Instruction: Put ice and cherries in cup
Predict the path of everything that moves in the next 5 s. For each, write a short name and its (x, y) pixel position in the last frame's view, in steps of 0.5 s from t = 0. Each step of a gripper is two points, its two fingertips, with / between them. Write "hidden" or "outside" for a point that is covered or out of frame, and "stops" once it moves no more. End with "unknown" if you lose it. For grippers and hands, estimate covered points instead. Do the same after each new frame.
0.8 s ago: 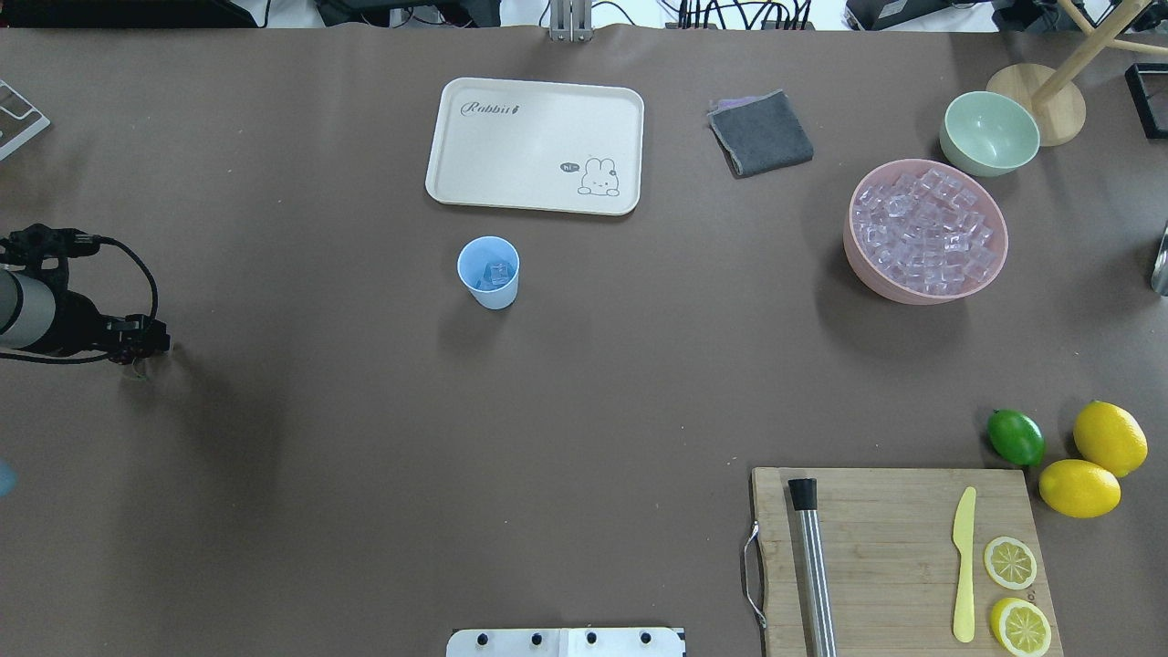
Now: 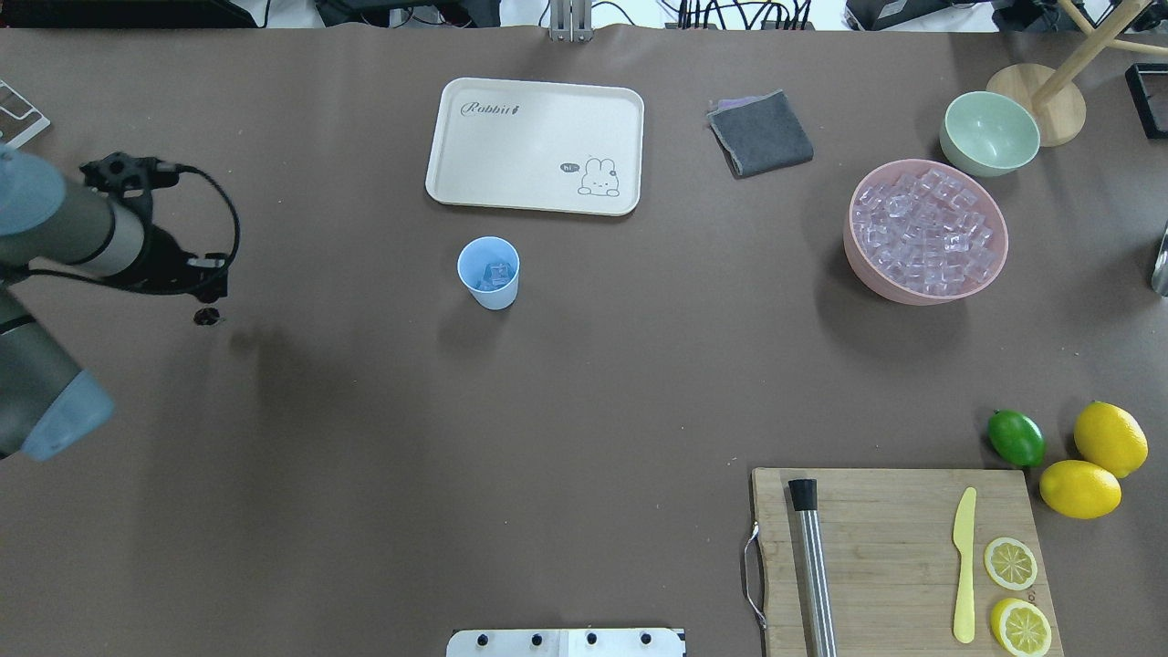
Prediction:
pair of dark cherries: (206, 316) (359, 220) (455, 188) (484, 216) (494, 246) (492, 265) stops
black robot gripper: (212, 297)/(204, 299) (362, 195)/(353, 197) (462, 173)/(453, 177) (487, 192)/(478, 195) (501, 205)/(470, 221) (471, 216)/(404, 248) (308, 173)/(221, 196) outside outside outside outside

